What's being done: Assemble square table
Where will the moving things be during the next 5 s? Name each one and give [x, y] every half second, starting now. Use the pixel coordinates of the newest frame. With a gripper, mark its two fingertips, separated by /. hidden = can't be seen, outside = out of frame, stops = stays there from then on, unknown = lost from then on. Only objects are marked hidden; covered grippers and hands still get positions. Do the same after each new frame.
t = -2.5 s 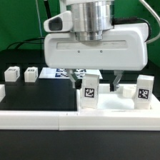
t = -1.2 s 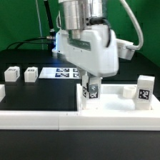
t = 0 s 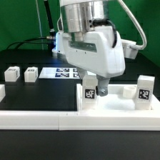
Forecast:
white table leg with markers: [90, 92] [90, 92] [90, 92] [91, 92] [90, 93] [89, 92] [88, 92] stops
white table leg with markers: [145, 93] [145, 93] [145, 93] [145, 93] [145, 93] [144, 93] [142, 93] stops
gripper: [87, 87]/[101, 94] [78, 88]/[105, 91] [81, 88]/[99, 90] [86, 88]/[95, 91] [91, 87]/[90, 91] [92, 87]/[87, 92] [92, 85]/[84, 93] [97, 74]/[87, 82] [98, 73]/[88, 81] [98, 73]/[88, 81] [85, 72]/[90, 76]

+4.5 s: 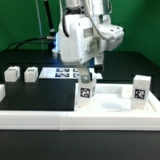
white square tabletop: [113, 100] [113, 100] [113, 100] [112, 100] [108, 99] stops
white table leg with markers: [87, 92] [87, 92] [87, 92] [85, 91] [81, 90] stops
white table leg with markers: [141, 92] [141, 92] [141, 92] [139, 92] [135, 92] stops
gripper: [98, 73]/[88, 81] [85, 72]/[90, 76] [79, 74]/[96, 77] [64, 76]/[92, 75] [61, 76]/[91, 75] [62, 83]/[91, 82] [59, 88]/[87, 88] [62, 94]/[89, 95] [65, 97]/[85, 98] [73, 97]/[76, 97] [73, 97]/[76, 97]

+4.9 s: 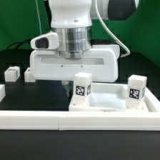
white square tabletop: [110, 99] [110, 99] [103, 96] [94, 94] [85, 92] [80, 92] [91, 94] [94, 96] [85, 97] [76, 98] [86, 100]
white table leg with markers: [82, 90] [82, 90] [87, 88] [96, 86] [100, 83] [102, 81] [119, 81] [122, 79] [117, 78] [109, 78] [110, 79]
white table leg with markers: [136, 92] [136, 92] [134, 84] [127, 78] [116, 73] [104, 71] [105, 71] [98, 72] [81, 73] [66, 74] [66, 77]
gripper: [73, 97]/[76, 97] [73, 97]/[76, 97] [68, 97]/[71, 96] [72, 98]/[74, 98] [70, 99]/[71, 98] [79, 100]/[79, 99] [97, 103]/[96, 102] [110, 103]/[108, 102] [118, 104]/[116, 103] [112, 102]/[110, 101] [125, 101]/[123, 101]

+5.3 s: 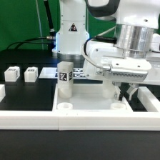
white square tabletop: [92, 100] [99, 101] [108, 101] stops
white table leg with markers: [110, 79] [116, 79] [124, 79] stops
white table leg with markers: [66, 78] [72, 79] [80, 79] stops
gripper: [124, 101]/[122, 101] [138, 102]/[136, 101] [140, 102]/[136, 101] [146, 83]/[120, 77] [133, 66]/[104, 58] [132, 67]/[103, 59] [104, 47]/[77, 38] [103, 47]/[76, 39] [68, 37]/[50, 30] [65, 38]/[54, 32] [27, 41]/[41, 42]

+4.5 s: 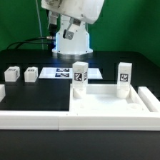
white table leg with markers: [31, 74] [31, 74] [31, 74] [31, 74] [31, 74] [31, 74] [31, 74] [31, 74] [31, 74] [31, 74] [35, 74]
gripper: [65, 38]/[54, 32] [27, 41]/[41, 42] [22, 42]/[45, 44] [22, 54]/[47, 55] [24, 55]/[49, 56] [20, 58]/[44, 58] [19, 62]/[43, 61] [20, 68]/[42, 67] [21, 72]/[43, 70] [24, 75]/[45, 73] [30, 75]/[41, 74]

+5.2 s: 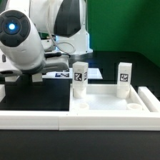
white table leg with markers: [37, 74] [38, 74] [32, 48] [34, 46] [55, 44] [77, 42] [98, 41] [120, 42] [142, 43] [143, 51] [144, 57]
gripper: [32, 75]/[41, 74] [32, 74]/[41, 73] [26, 48]/[36, 46] [27, 46]/[38, 44] [29, 30]/[42, 27] [49, 31]/[63, 30] [91, 37]/[106, 36] [89, 38]/[104, 37] [139, 38]/[155, 36] [138, 43]/[154, 41] [140, 51]/[156, 50]

